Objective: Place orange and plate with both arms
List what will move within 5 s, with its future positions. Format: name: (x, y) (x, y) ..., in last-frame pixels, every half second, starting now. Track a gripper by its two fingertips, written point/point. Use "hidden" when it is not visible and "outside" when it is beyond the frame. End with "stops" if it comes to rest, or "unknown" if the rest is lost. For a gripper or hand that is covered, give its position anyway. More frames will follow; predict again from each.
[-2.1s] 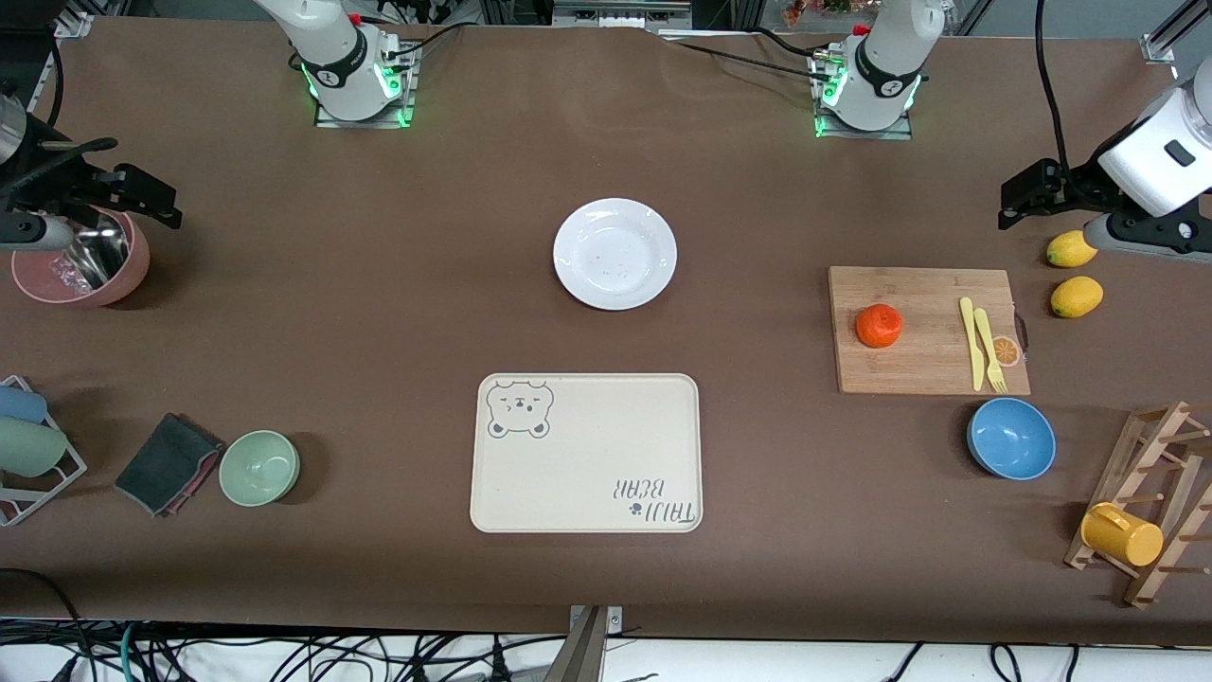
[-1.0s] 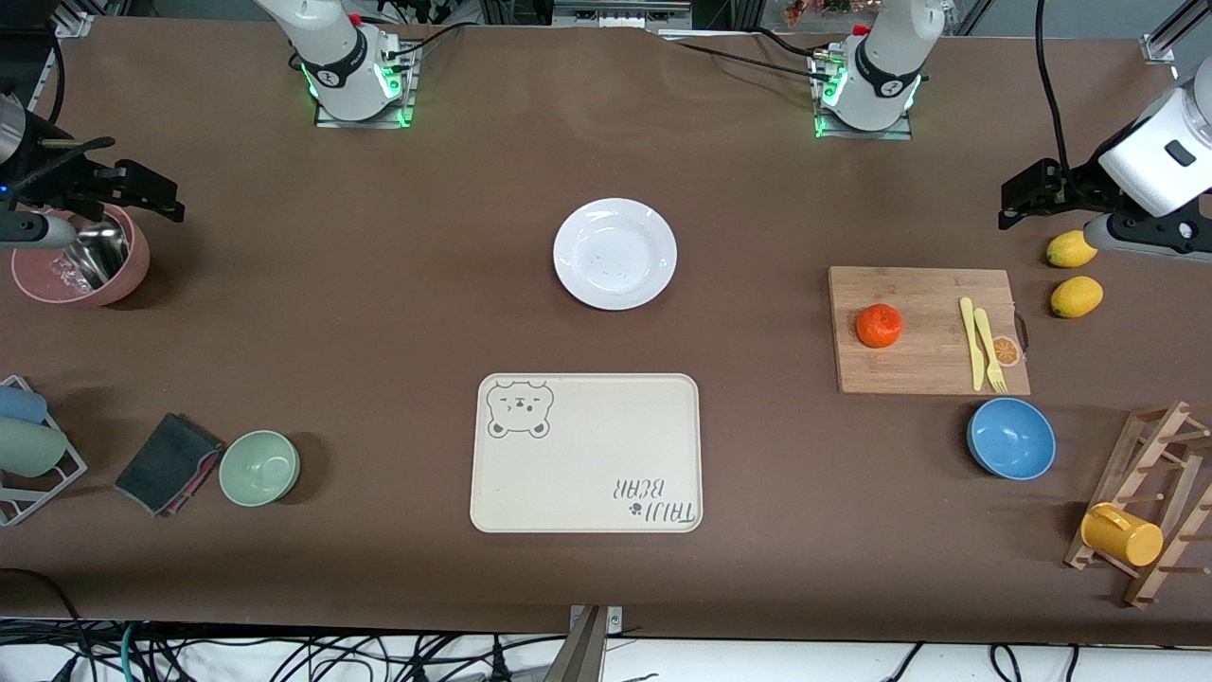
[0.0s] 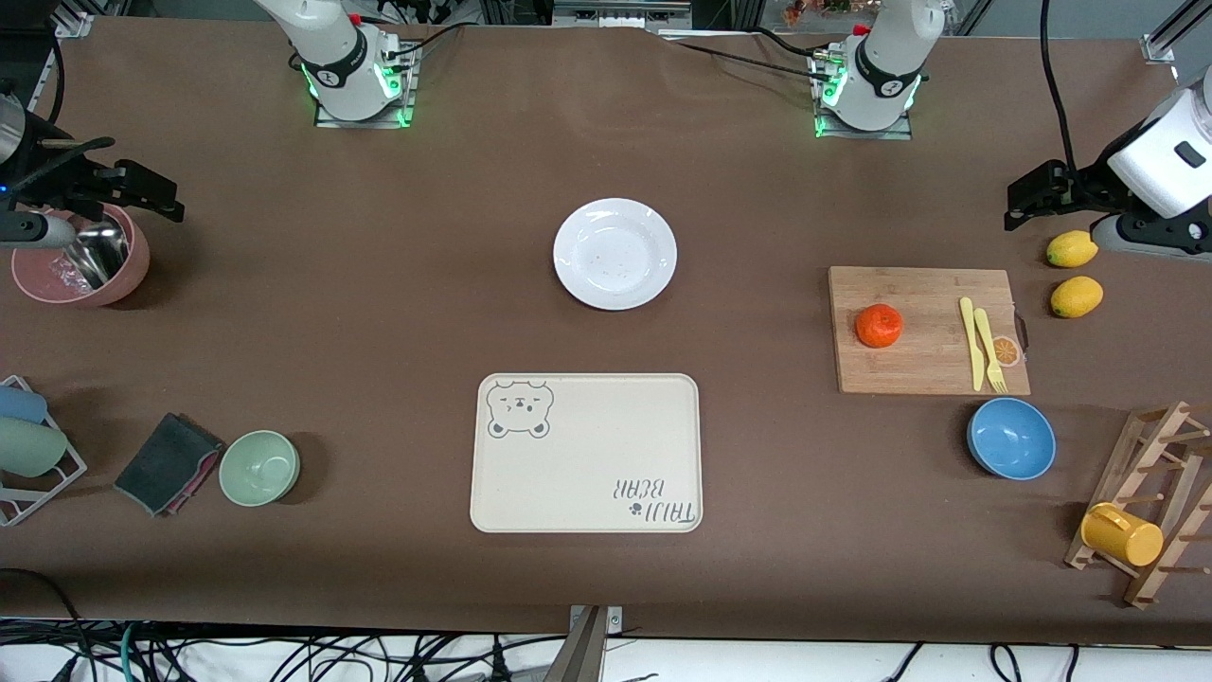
orange: (879, 326) (879, 326) (879, 326) (879, 326) (879, 326) (876, 327) (876, 328) (878, 328) (879, 329) (804, 309) (706, 281)
robot's left gripper: (1010, 222)/(1088, 232) (1012, 222)/(1090, 232) (1009, 222)/(1087, 232) (969, 257)/(1039, 268) (892, 310)/(948, 320) (860, 306)/(912, 310) (853, 313)/(903, 313) (859, 324)/(908, 322) (863, 326)/(898, 324) (817, 319)/(853, 321) (696, 273)/(732, 277)

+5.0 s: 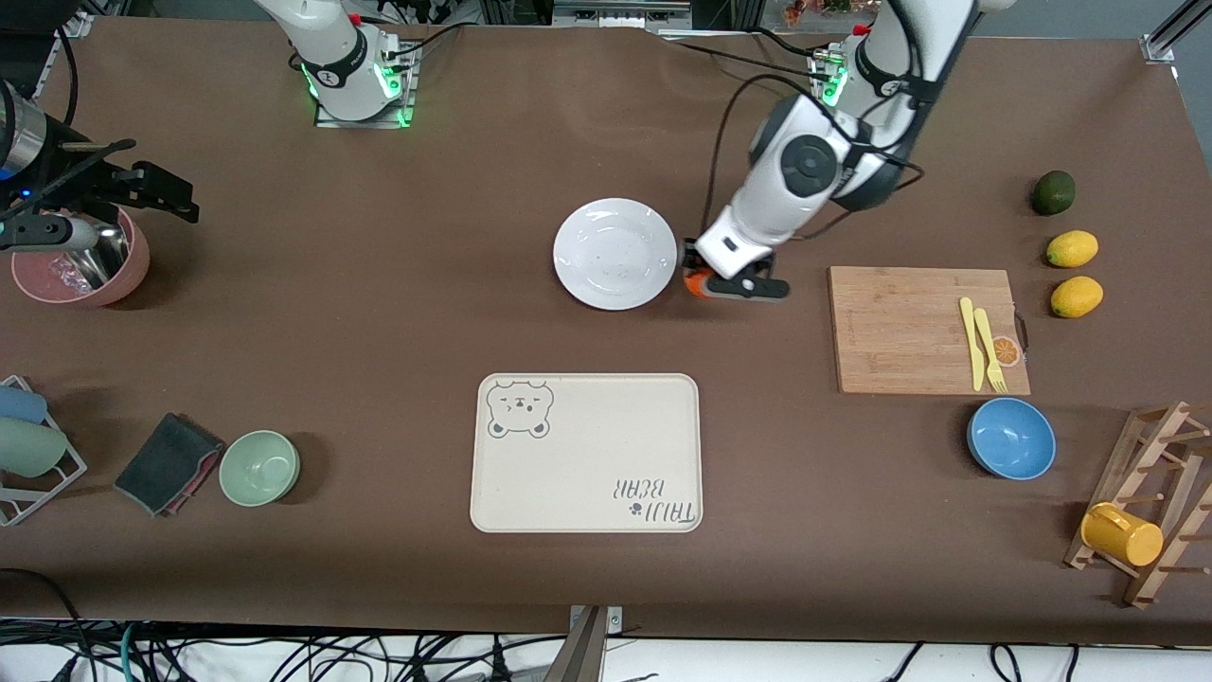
orange: (703, 280) (619, 242) (604, 239) stops
robot's left gripper: (692, 272)/(727, 275) (604, 233)/(638, 233) (589, 236)/(622, 235) (595, 254)/(642, 251) (706, 283)/(760, 275) (837, 264)/(899, 267) (951, 248)/(1022, 254) (1008, 226)/(1083, 230) (1007, 220)/(1080, 224) (1015, 216)/(1090, 220) (1043, 208)/(1119, 209)
robot's right gripper: (119, 217)/(192, 215) (119, 218)/(192, 216) (120, 218)/(193, 216) (122, 218)/(194, 216) (131, 218)/(203, 215) (141, 221)/(213, 217) (292, 245)/(347, 230) (447, 276)/(490, 263) (512, 304)/(541, 290) (553, 296)/(577, 273) (556, 294)/(577, 271)

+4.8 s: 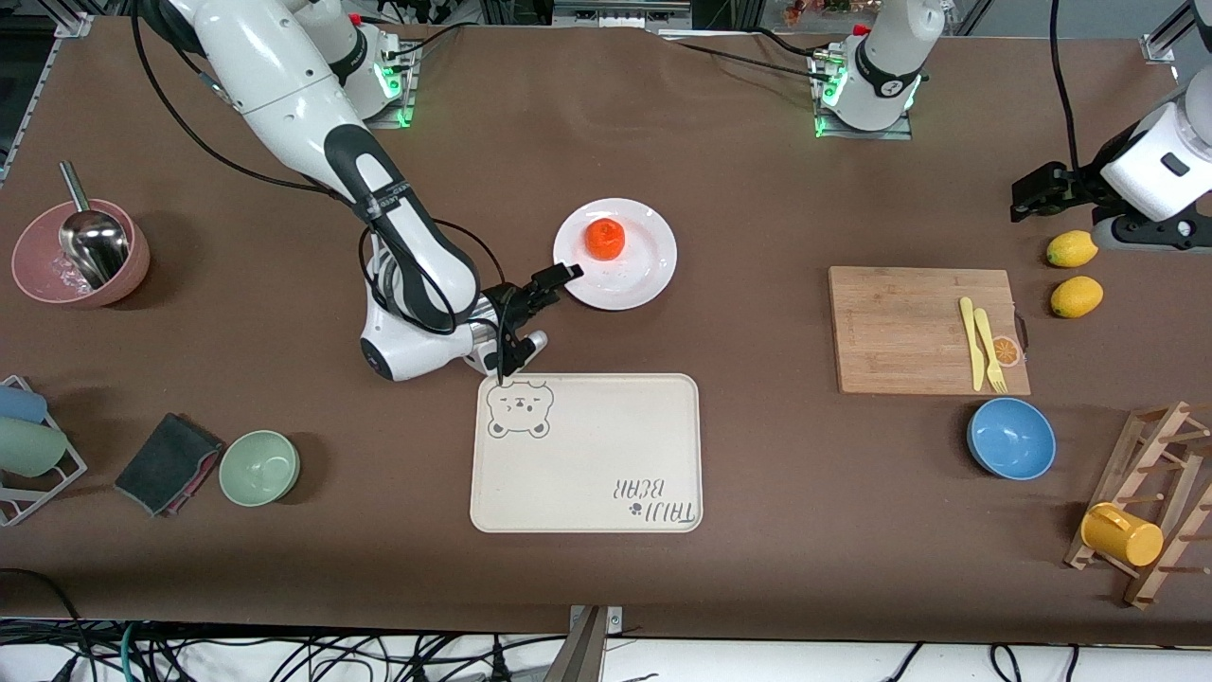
orange: (604, 239) (604, 239) (604, 239) (603, 237) (601, 235) (600, 237) (597, 254) (595, 271) (581, 319) (580, 375) (584, 412)
white plate: (615, 254) (615, 254) (615, 254) (615, 252) (615, 251) (614, 254) (610, 274) (605, 294) (589, 343) (580, 401) (580, 437)
robot's left gripper: (1017, 213)/(1092, 217) (1053, 207)/(1130, 207) (1050, 208)/(1126, 209) (1046, 221)/(1121, 224) stops
robot's right gripper: (557, 293)/(579, 270) (558, 291)/(578, 267) (569, 276)/(586, 252) (570, 269)/(580, 255) (575, 263)/(577, 260) (574, 263)/(575, 262) (571, 268)/(572, 266) (563, 294)/(564, 293) (539, 343)/(541, 342) (533, 398)/(534, 398) (536, 414)/(538, 414)

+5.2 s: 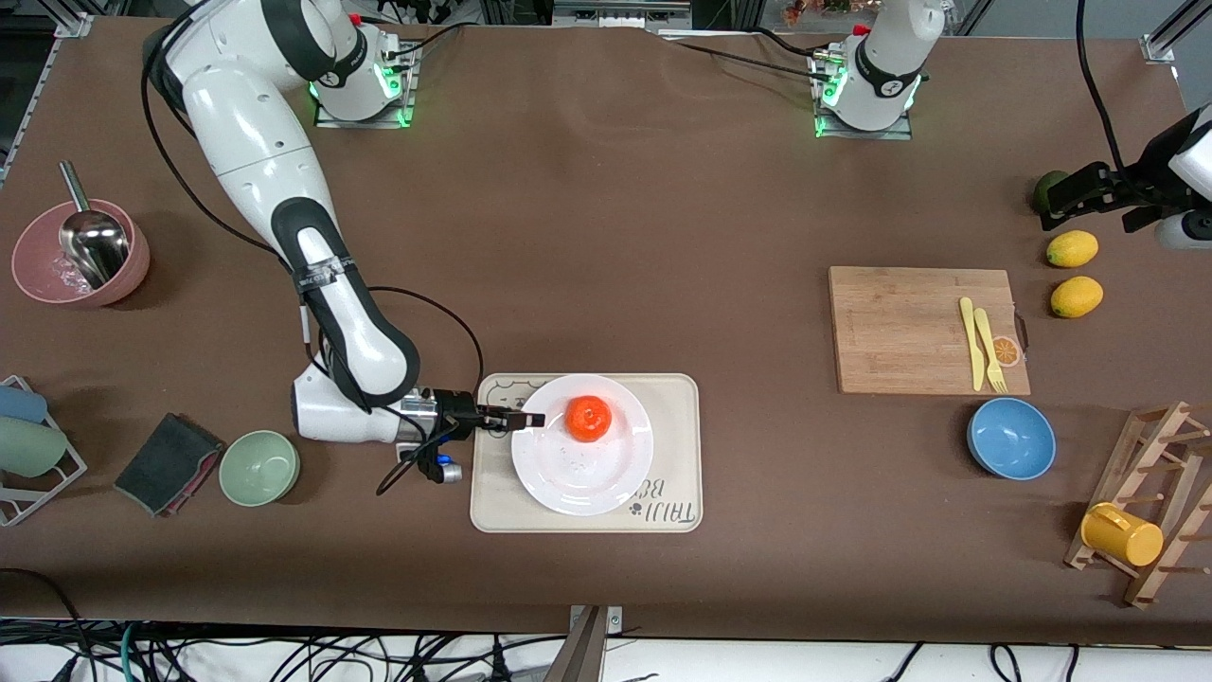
robot's right gripper: (542, 420)/(543, 421) (561, 429)/(562, 429) (557, 428)/(563, 429) (529, 430)/(558, 426) (479, 424)/(523, 409) (395, 400)/(450, 375) (261, 362)/(332, 343) (127, 270)/(205, 264) (113, 214)/(186, 216) (104, 208)/(179, 211) (92, 205)/(166, 211)

